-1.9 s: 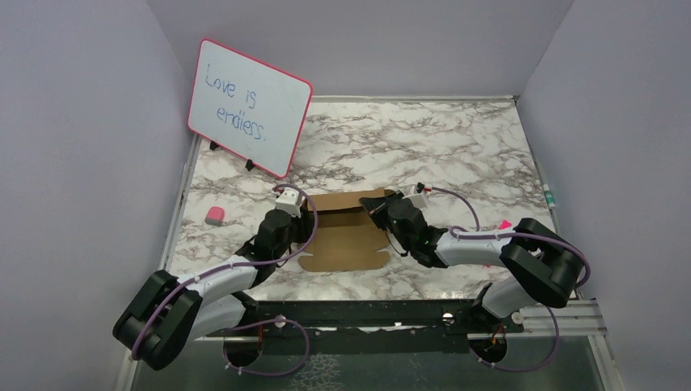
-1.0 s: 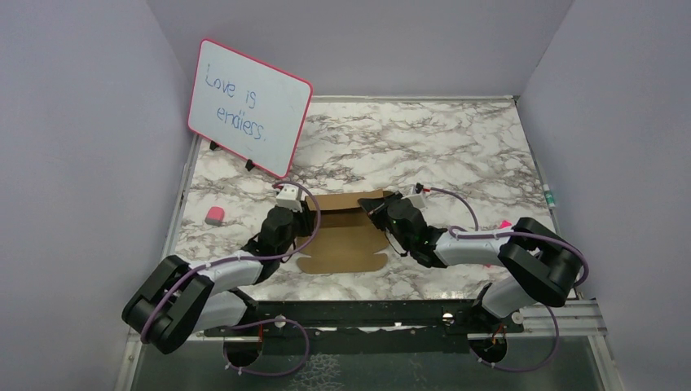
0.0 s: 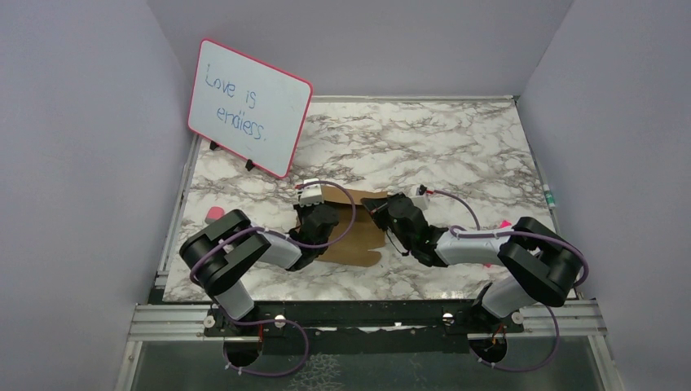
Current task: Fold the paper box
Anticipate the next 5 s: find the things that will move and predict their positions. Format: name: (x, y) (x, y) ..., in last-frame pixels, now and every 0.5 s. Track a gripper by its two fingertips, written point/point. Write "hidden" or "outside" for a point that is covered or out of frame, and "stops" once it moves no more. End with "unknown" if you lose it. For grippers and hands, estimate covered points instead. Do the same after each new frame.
brown cardboard box: (341, 226) (341, 226) (341, 226) (340, 228) (340, 227) (340, 225) (340, 220) (339, 209) (337, 198) (337, 192) (337, 192)
robot's left gripper: (310, 198)/(310, 198) (310, 197)/(310, 197) (310, 198)/(310, 198) (308, 200)/(311, 199) (307, 200)/(310, 199) (310, 193)/(312, 192) (310, 194)/(312, 194) (298, 202)/(304, 201) (295, 206)/(309, 203) (289, 205)/(316, 201) (278, 176)/(304, 170)
robot's right gripper: (362, 201)/(363, 202) (364, 201)/(364, 201) (364, 202)/(364, 202) (362, 202)/(363, 202) (361, 203)/(362, 203) (363, 202)/(363, 202) (364, 201)/(364, 201) (361, 204)/(363, 206) (358, 204)/(365, 210) (362, 183)/(377, 185) (357, 167)/(372, 166)

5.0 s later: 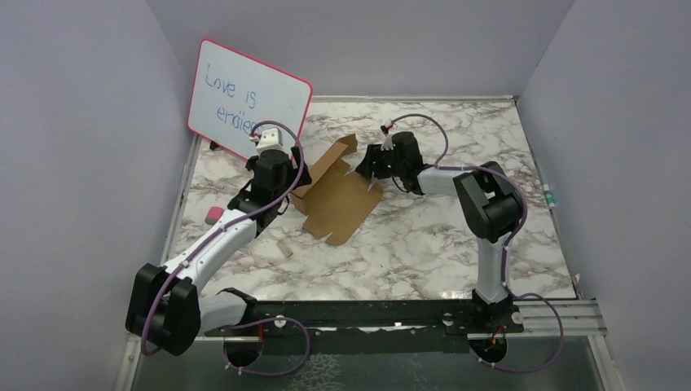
brown cardboard box: (337, 192) (329, 205) (327, 212) stops
robot's left gripper: (278, 171)/(305, 166) (287, 166)/(312, 164) (296, 169)/(320, 169) (305, 166)/(329, 168) (311, 171)/(334, 174) (313, 170)/(335, 174) (318, 171)/(340, 174) stops
robot's right gripper: (356, 171)/(369, 169) (362, 202)/(368, 201) (373, 198)/(385, 196) (367, 165)/(388, 163) (358, 163)/(376, 160) (350, 177)/(368, 172) (346, 179)/(365, 173) (350, 187)/(367, 182) (362, 182)/(376, 181) (354, 191)/(361, 192) (347, 189)/(349, 189)

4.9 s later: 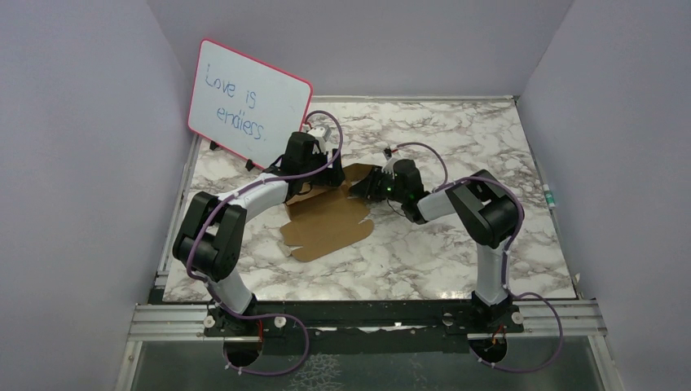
robot's left gripper: (321, 173)/(343, 176) (321, 173)/(343, 176) (320, 174)/(342, 178) (320, 175)/(342, 178) (319, 174)/(341, 178) (323, 169)/(348, 175) (329, 206)/(356, 213) (334, 215)/(359, 223) (338, 212)/(361, 219) (340, 207)/(355, 211) (330, 206)/(345, 208)
robot's right gripper: (350, 189)/(353, 190) (342, 191)/(343, 191) (352, 183)/(360, 178) (358, 170)/(367, 163) (360, 175)/(361, 174) (369, 184)/(369, 184) (375, 199)/(375, 199) stops

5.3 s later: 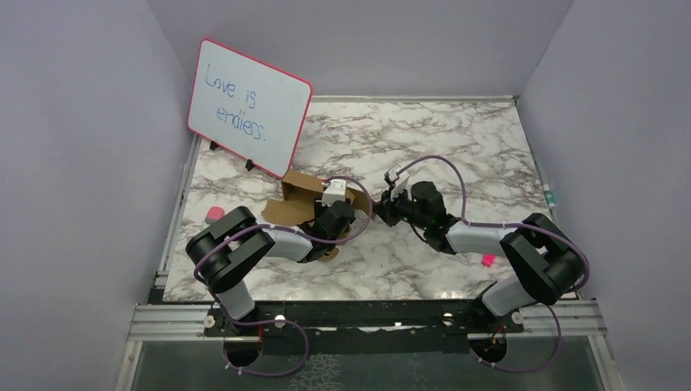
brown cardboard box: (316, 213) (314, 212) (314, 212) (312, 212) (308, 212) stops
robot's left gripper: (328, 210)/(342, 212) (328, 210)/(340, 211) (329, 210)/(340, 210) (330, 209)/(340, 210) (330, 209)/(341, 210) (329, 212)/(342, 213) (326, 208)/(343, 210) (318, 223)/(331, 224) (326, 225)/(336, 226) (343, 225)/(354, 227) (333, 218)/(344, 219)
robot's right gripper: (371, 207)/(372, 207) (362, 218)/(366, 213) (371, 190)/(380, 182) (365, 194)/(371, 188) (352, 207)/(357, 202) (349, 207)/(353, 202) (348, 209)/(353, 204) (348, 209)/(352, 204) (347, 212)/(352, 207) (353, 209)/(360, 203) (354, 211)/(361, 204)

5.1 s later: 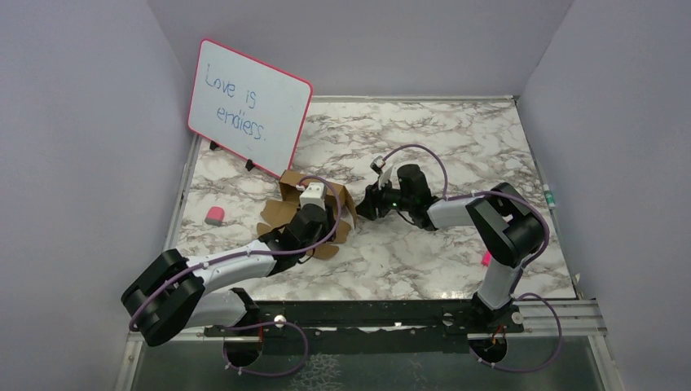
brown cardboard box: (307, 213) (312, 213) (320, 214) (327, 217) (334, 221) (337, 224) (337, 224) (344, 225) (350, 224) (356, 221) (359, 219)
robot's left gripper: (324, 221)/(335, 222) (321, 225)/(329, 226) (333, 228)/(342, 229) (344, 228)/(351, 229) (347, 231)/(356, 233) (355, 213)/(368, 218) (323, 175)/(337, 177) (336, 179)/(350, 182) (346, 181)/(357, 183) stops
robot's right gripper: (354, 211)/(361, 204) (351, 209)/(359, 202) (349, 208)/(360, 197) (347, 207)/(357, 195) (352, 201)/(358, 195) (352, 202)/(358, 196) (352, 203)/(358, 197) (354, 201)/(359, 196) (360, 196)/(364, 193) (365, 190)/(368, 188) (367, 187)/(370, 186)

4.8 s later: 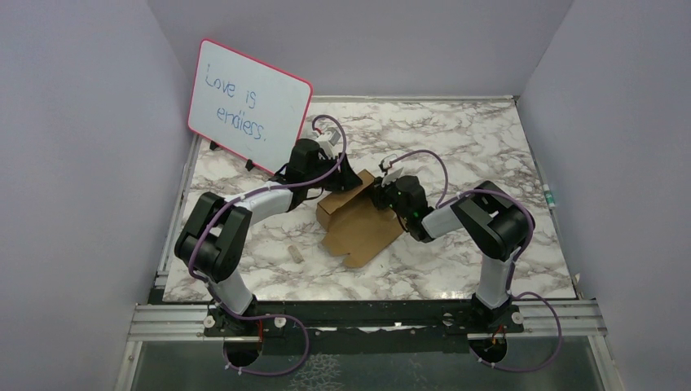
brown cardboard box: (360, 219) (358, 219) (363, 220) (366, 220) (366, 220) (366, 220) (365, 219) (355, 209) (348, 202) (347, 207) (347, 211)
robot's left gripper: (351, 181)/(362, 181) (350, 182)/(361, 182) (348, 185)/(359, 186) (328, 180)/(345, 181) (341, 186)/(363, 193) (348, 187)/(368, 196) (342, 190)/(348, 194) (323, 190)/(324, 190) (318, 197)/(319, 197) (328, 198)/(339, 198) (286, 179)/(313, 177)
robot's right gripper: (367, 188)/(370, 187) (367, 186)/(369, 186) (362, 187)/(368, 184) (363, 190)/(382, 183) (388, 193)/(416, 190) (411, 194)/(440, 196) (417, 192)/(446, 196) (415, 191)/(445, 193) (394, 167)/(425, 161) (372, 170)/(402, 161) (356, 183)/(380, 176)

